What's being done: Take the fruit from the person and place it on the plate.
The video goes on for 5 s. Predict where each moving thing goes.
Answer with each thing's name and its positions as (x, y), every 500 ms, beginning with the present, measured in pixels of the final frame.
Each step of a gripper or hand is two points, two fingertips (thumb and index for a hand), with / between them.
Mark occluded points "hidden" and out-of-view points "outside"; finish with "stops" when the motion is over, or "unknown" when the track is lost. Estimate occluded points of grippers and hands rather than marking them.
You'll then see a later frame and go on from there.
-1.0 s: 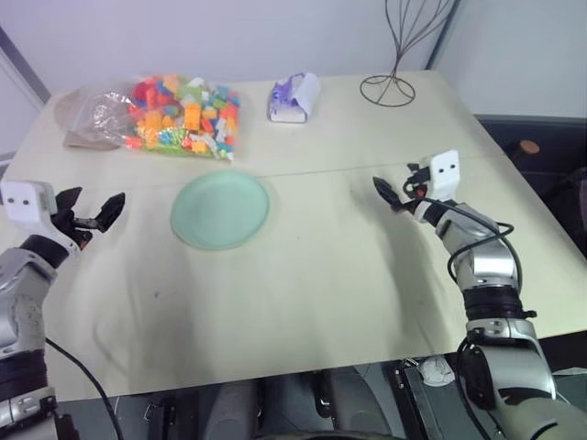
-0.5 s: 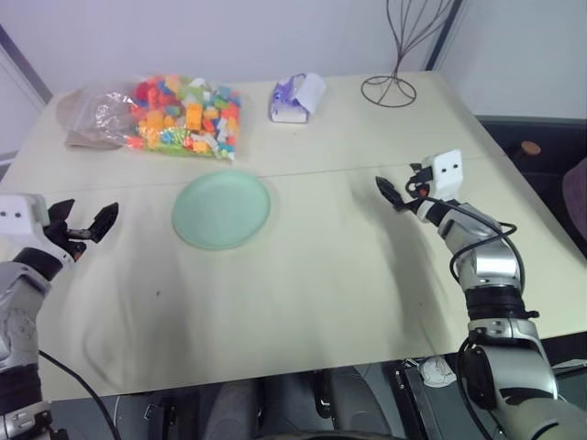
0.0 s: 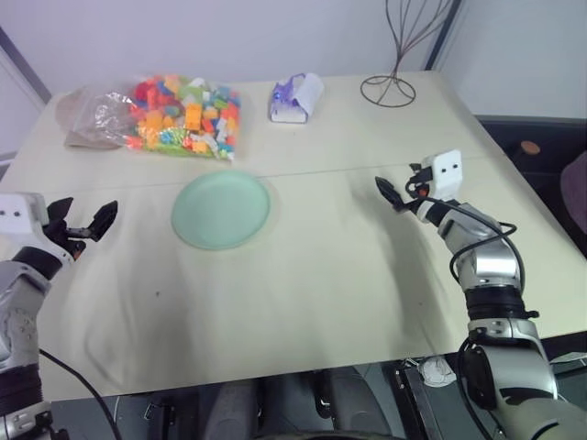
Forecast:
green and yellow mango: hidden hidden (346, 87) (316, 135) (318, 127) (326, 129) (327, 122) (325, 127) (325, 137) (325, 142) (256, 173)
left gripper: (73, 197)/(116, 201) (73, 197)/(116, 201) (73, 197)/(116, 201) (79, 192)/(122, 196) (168, 156)/(194, 182) (184, 154)/(210, 176) (181, 164)/(208, 186) (178, 162)/(206, 184) (177, 161)/(206, 184) (175, 160)/(205, 183) (142, 199)/(173, 220)
right gripper: (375, 177)/(409, 164) (375, 177)/(409, 165) (374, 178)/(408, 166) (374, 180)/(408, 167) (360, 180)/(389, 166) (306, 165)/(337, 154) (317, 159)/(327, 156) (310, 155)/(325, 148) (299, 150)/(325, 138) (299, 148)/(323, 136) (234, 190)/(257, 172)
human hand: outside outside (369, 76)/(330, 79) (336, 126)/(304, 128) (338, 118)/(307, 121) (346, 117)/(318, 124) (349, 109)/(321, 118) (347, 114)/(320, 123) (345, 122)/(319, 133) (346, 126)/(321, 137) (496, 135)/(482, 131)

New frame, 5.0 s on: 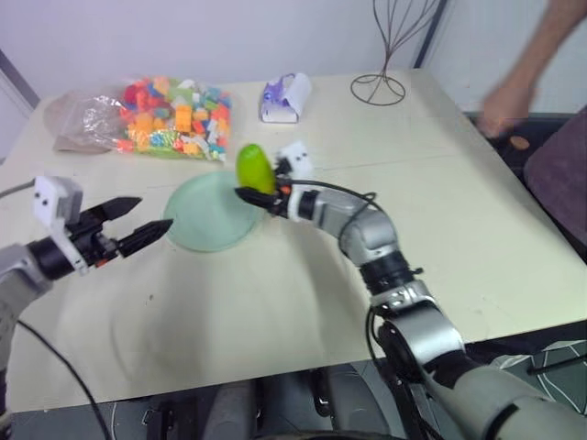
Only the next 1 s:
green and yellow mango: (256, 173) (240, 191) (224, 190)
left gripper: (142, 199)/(173, 220) (123, 213)/(159, 231) (81, 188)/(123, 199)
right gripper: (234, 190)/(257, 172) (213, 195)/(237, 177) (271, 149)/(299, 129)

